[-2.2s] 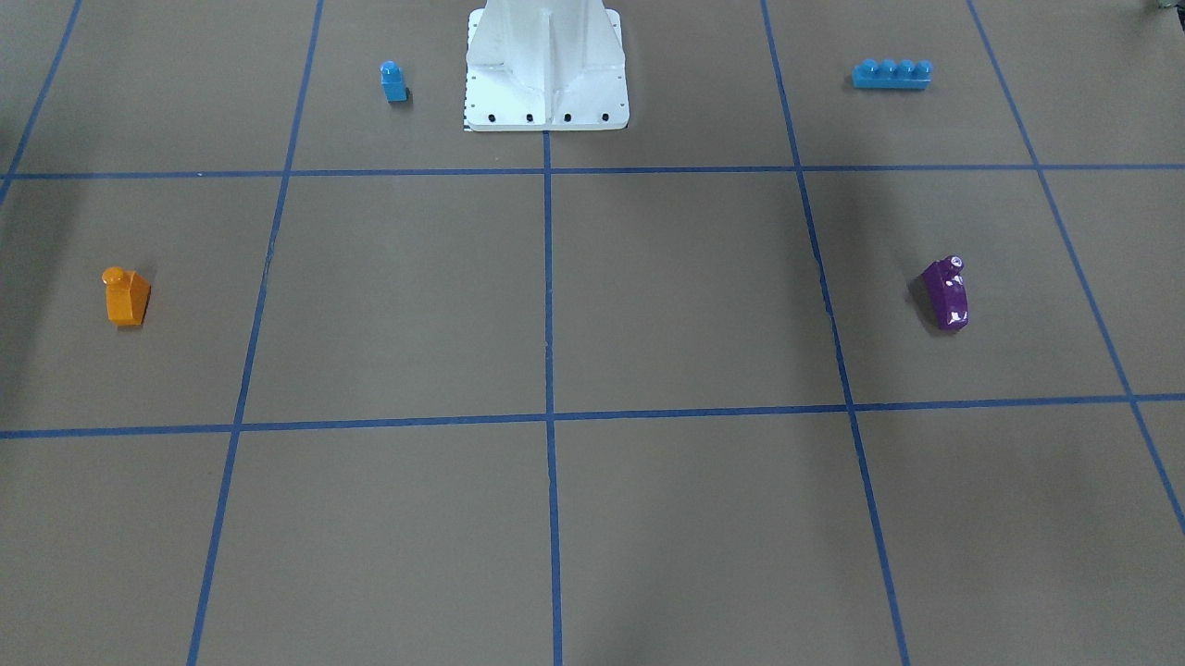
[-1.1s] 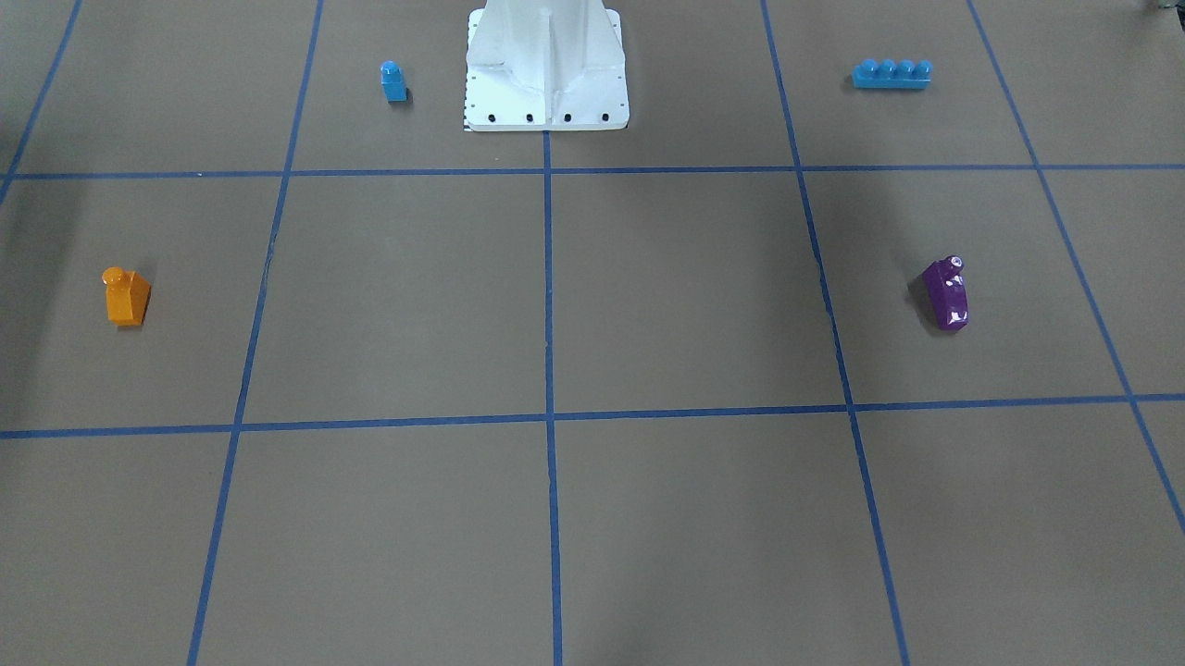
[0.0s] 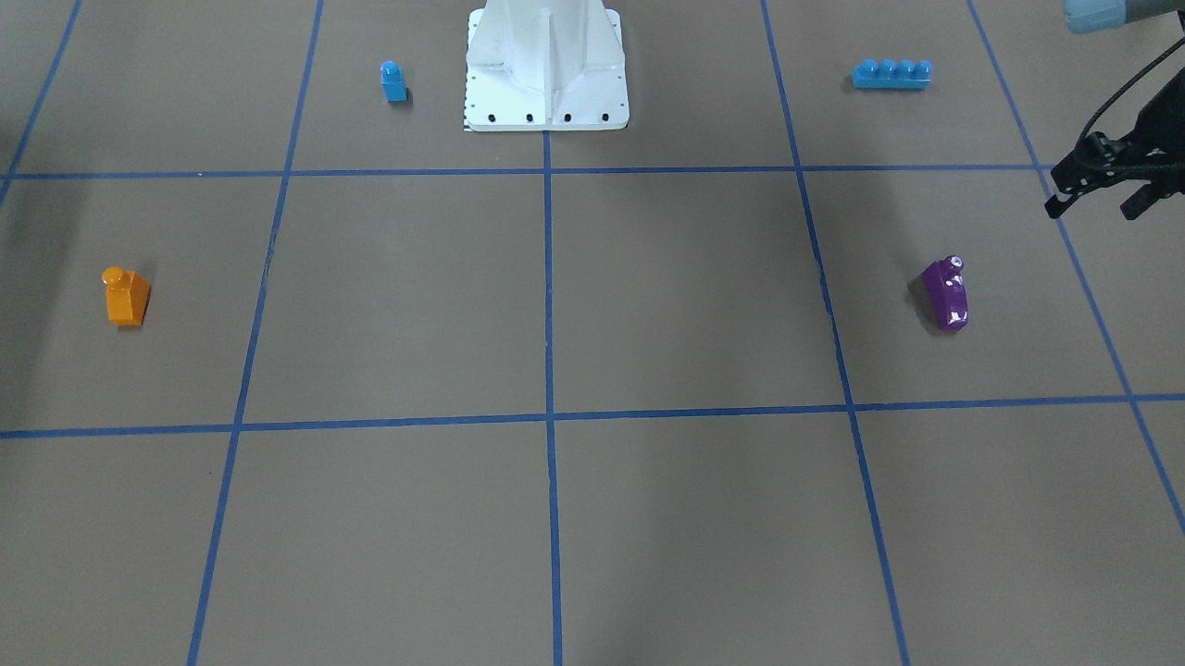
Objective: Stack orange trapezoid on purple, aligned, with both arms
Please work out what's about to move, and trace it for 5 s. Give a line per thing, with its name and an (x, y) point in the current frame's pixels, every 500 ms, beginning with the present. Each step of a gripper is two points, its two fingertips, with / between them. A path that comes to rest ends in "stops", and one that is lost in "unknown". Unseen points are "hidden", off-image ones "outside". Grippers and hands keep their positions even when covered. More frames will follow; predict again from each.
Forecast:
purple trapezoid block: (946, 294) (946, 294) (946, 294) (946, 294) (946, 294) (945, 294) (942, 293) (912, 276) (792, 301) (671, 328) (552, 353)
robot's left gripper: (1116, 215)/(1047, 213) (1039, 218)/(976, 221) (1006, 241)/(945, 243) (983, 267)/(923, 269) (973, 288)/(914, 289) (966, 297)/(916, 296) (944, 293)/(923, 292) (896, 274)/(873, 271) (764, 296)/(738, 291) (629, 334)/(605, 324) (570, 357)/(547, 347)

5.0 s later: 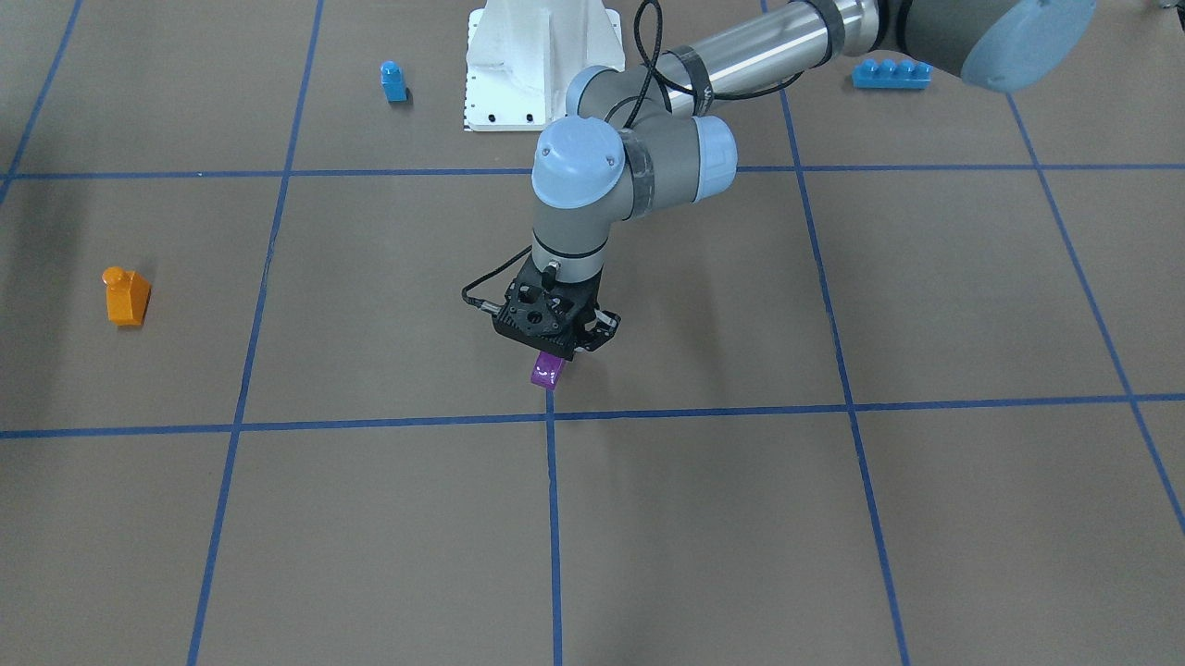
robot's left gripper: (570, 357)/(547, 347) (564, 363)/(542, 354) (560, 371)/(530, 357) (571, 390)/(512, 364) (599, 394)/(532, 367) (707, 344)/(633, 323) (748, 329)/(674, 309) stops
robot's right gripper: outside outside outside outside outside outside (75, 250)/outside (133, 272)/(62, 274) (166, 290)/(99, 292) (166, 296)/(104, 298) (156, 298)/(119, 299)

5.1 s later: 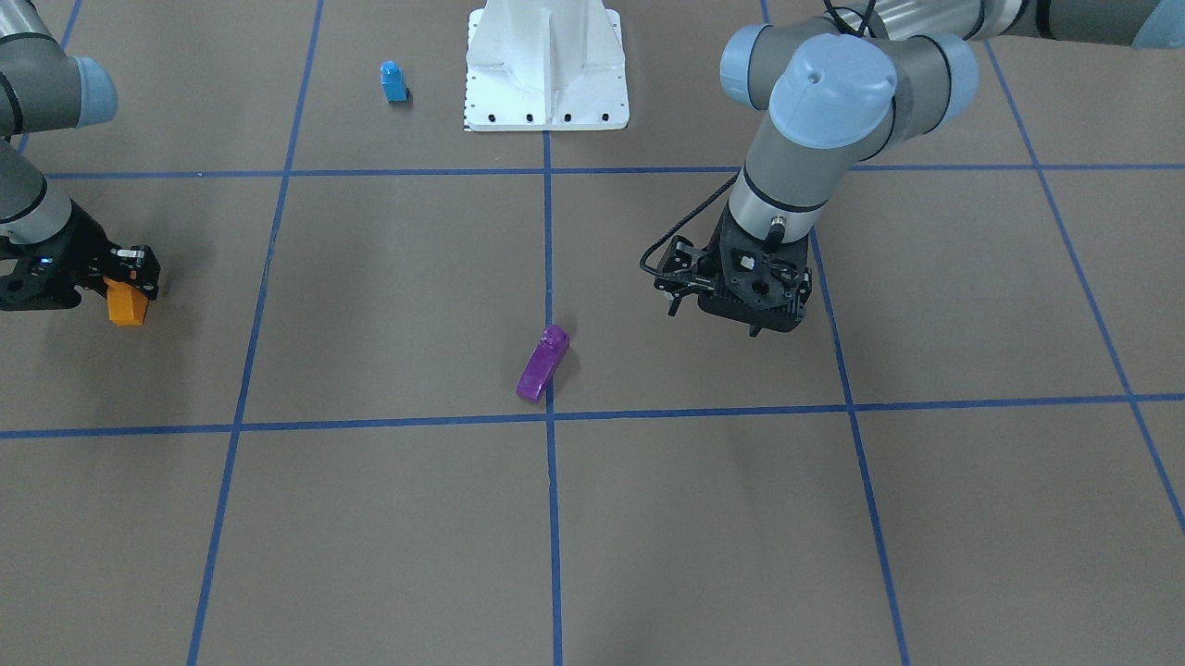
orange trapezoid block: (126, 298) (141, 294) (258, 304) (382, 315) (499, 325) (524, 329) (546, 332) stops
robot's left gripper: (750, 331)/(676, 311) (750, 330)/(676, 310) (798, 344)/(723, 326) (936, 362)/(858, 342) (1041, 358)/(961, 337) stops
robot's right gripper: (152, 299)/(125, 299) (158, 293)/(134, 294) (208, 315)/(184, 316) (367, 324)/(341, 320) (521, 328)/(497, 318) (541, 341)/(519, 329) (567, 340)/(545, 328) (567, 343)/(546, 332) stops

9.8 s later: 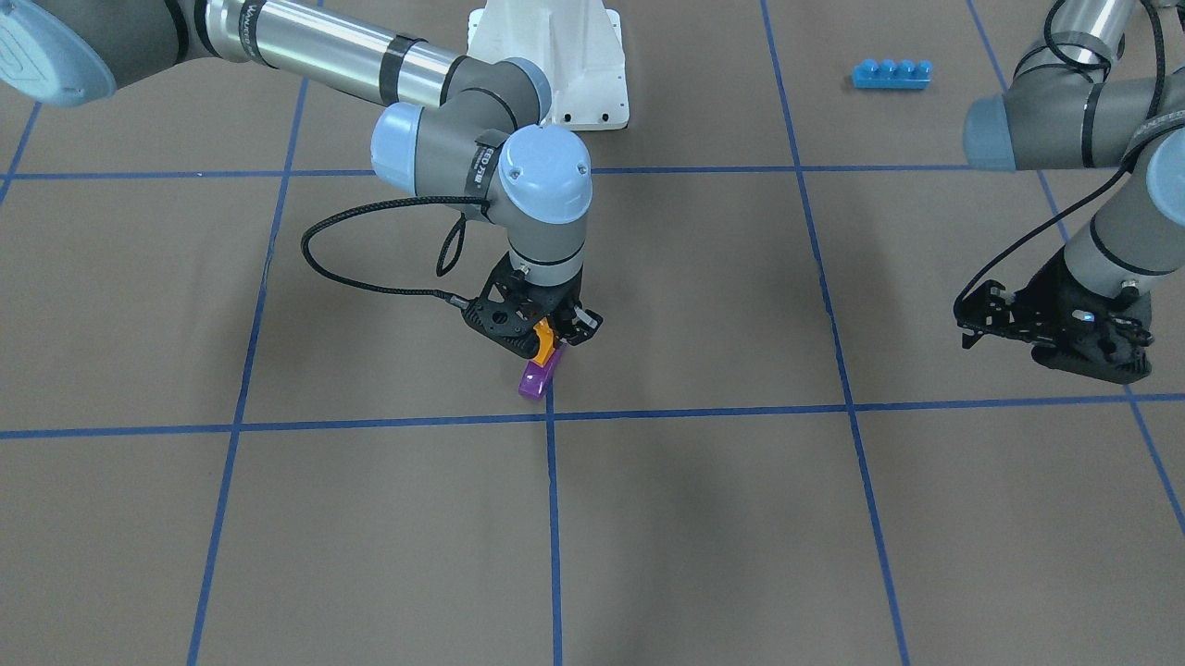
robot's left gripper: (1047, 362)/(969, 343) (1047, 363)/(969, 344) (1047, 363)/(969, 344) (1047, 363)/(969, 345) (1047, 364)/(968, 345) (1056, 361)/(978, 343) (1070, 350)/(994, 334) (1135, 340)/(1056, 329) outside/(1132, 306) outside outside
robot's right gripper: (561, 347)/(540, 334) (562, 345)/(542, 333) (566, 348)/(546, 337) (571, 352)/(540, 335) (588, 354)/(530, 324) (555, 347)/(489, 322) (372, 370)/(298, 358) (147, 384)/(61, 389) outside outside outside

